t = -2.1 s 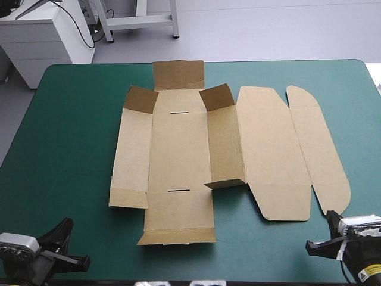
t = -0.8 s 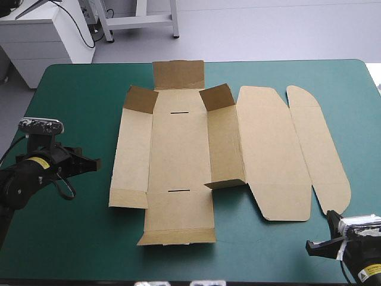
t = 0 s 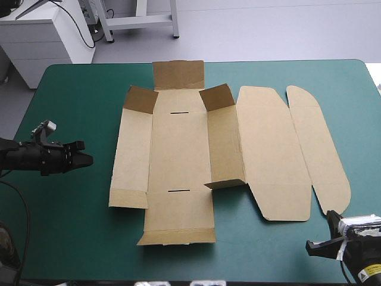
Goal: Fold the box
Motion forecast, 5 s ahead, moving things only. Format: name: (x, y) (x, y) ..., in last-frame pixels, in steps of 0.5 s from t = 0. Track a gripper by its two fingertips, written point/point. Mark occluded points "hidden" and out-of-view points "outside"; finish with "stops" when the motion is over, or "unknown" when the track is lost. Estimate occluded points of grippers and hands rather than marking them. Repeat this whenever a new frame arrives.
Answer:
brown cardboard box: (221, 155) (221, 155) (221, 155) (222, 154) (211, 150) (197, 154) (202, 179) (205, 189) (207, 192) stops
left gripper: (93, 159)/(90, 163) (111, 159)/(100, 168) (135, 164)/(121, 173) (141, 164)/(132, 170) (127, 151)/(124, 152) (128, 124)/(126, 125) (164, 109)/(164, 112) (170, 111)/(170, 115) (168, 117)/(168, 120) stops
right gripper: (328, 212)/(332, 211) (328, 212)/(332, 211) (328, 212)/(332, 211) (328, 212)/(332, 211) (328, 212)/(332, 211) (328, 212)/(332, 211) (328, 212)/(332, 211) (328, 212)/(332, 211) (327, 207)/(331, 206) (320, 169)/(324, 168) (303, 112)/(306, 111)

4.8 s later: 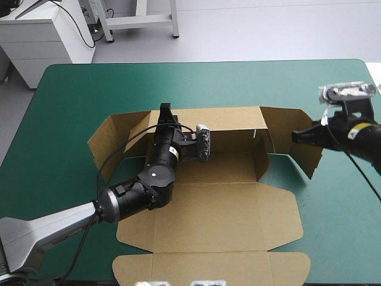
left gripper: (168, 118)/(168, 122) (168, 118)/(168, 122) (168, 118)/(168, 122) (168, 118)/(168, 122) (168, 118)/(168, 122) (168, 119)/(168, 122) (168, 119)/(168, 122) (168, 118)/(168, 122) (169, 118)/(169, 122) (172, 116)/(172, 124) (180, 111)/(180, 130)
right gripper: (312, 124)/(316, 122) (291, 101)/(294, 100) (286, 110)/(289, 109) (287, 128)/(290, 127) (273, 146)/(275, 144) (258, 164)/(260, 161) (252, 166)/(254, 163) (243, 161)/(245, 158) (244, 151)/(257, 149) (258, 143)/(267, 141) (259, 140)/(265, 138)

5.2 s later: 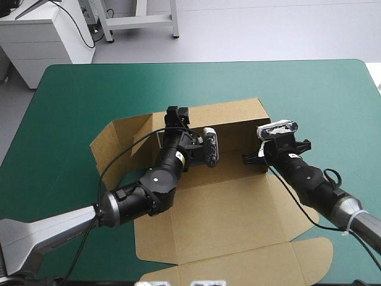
brown cardboard box: (214, 195) (212, 190) (210, 189) (213, 190) (216, 192) (218, 189) (219, 182) (219, 177) (217, 173) (217, 173) (211, 172)
left gripper: (183, 108)/(183, 133) (174, 119)/(180, 148) (145, 128)/(165, 161) (92, 111)/(100, 128) (51, 104)/(51, 107) (63, 124)/(63, 127) (65, 126)/(65, 129) (66, 126)/(66, 129) (67, 126)/(67, 129) (68, 125)/(68, 128) (70, 124)/(70, 127)
right gripper: (260, 138)/(264, 136) (254, 131)/(259, 130) (254, 130)/(258, 129) (257, 131)/(261, 130) (262, 131)/(267, 130) (269, 129)/(274, 129) (267, 124)/(271, 124) (259, 122)/(272, 123) (251, 120)/(278, 124) (253, 141)/(277, 146) (260, 142)/(265, 143)

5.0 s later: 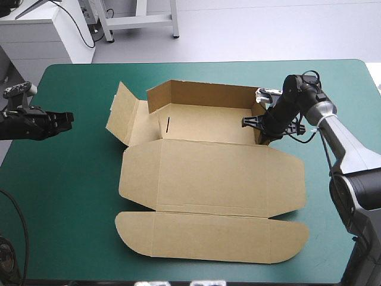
brown cardboard box: (210, 172) (211, 152) (205, 150) (206, 155) (221, 160) (230, 162) (230, 162) (227, 163) (221, 165) (212, 166) (204, 168)
left gripper: (70, 124)/(70, 127) (68, 120)/(68, 123) (88, 117)/(88, 120) (115, 114)/(115, 117) (139, 113)/(139, 116) (150, 116)/(150, 119) (156, 114)/(151, 122) (165, 116)/(147, 126) (162, 123)/(141, 130) (147, 123)/(134, 127) (132, 124)/(128, 125)
right gripper: (260, 142)/(265, 143) (269, 118)/(274, 118) (269, 113)/(274, 113) (268, 115)/(273, 114) (270, 119)/(275, 118) (272, 121)/(276, 120) (271, 122)/(276, 121) (266, 122)/(271, 121) (258, 123)/(262, 122) (252, 126)/(256, 124) (246, 129)/(251, 127)

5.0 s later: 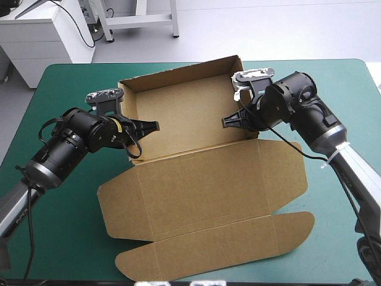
brown cardboard box: (204, 167) (203, 184) (201, 200) (204, 202) (205, 204) (206, 206) (206, 206) (206, 206) (208, 205) (255, 154) (299, 132)
left gripper: (132, 123)/(127, 125) (141, 141)/(136, 142) (149, 159)/(144, 159) (151, 160)/(147, 160) (158, 166)/(140, 165) (163, 145)/(137, 142) (141, 153)/(123, 152) (106, 187)/(103, 188) (83, 220)/(87, 222) (80, 229)/(84, 231) (80, 229)/(84, 232)
right gripper: (246, 128)/(251, 127) (247, 148)/(252, 147) (248, 167)/(253, 167) (250, 169)/(255, 169) (243, 168)/(262, 166) (239, 144)/(267, 142) (239, 143)/(269, 141) (241, 160)/(269, 157) (245, 165)/(260, 164) (300, 118)/(305, 118) (349, 103)/(354, 103)

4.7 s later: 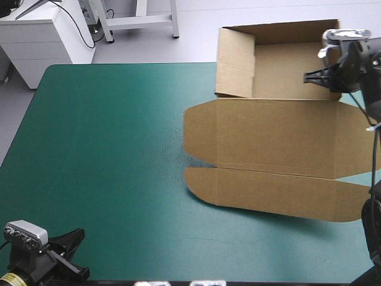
brown cardboard box: (283, 123) (309, 139) (320, 147) stops
right gripper: (332, 90)/(336, 90) (360, 111)/(365, 112) (368, 108)/(379, 113) (355, 91)/(376, 96) (313, 98)/(342, 98) (292, 133)/(308, 131) (304, 171)/(310, 169) (313, 197)/(318, 195) (320, 214)/(325, 213) (322, 220)/(327, 219) (321, 220)/(326, 219)

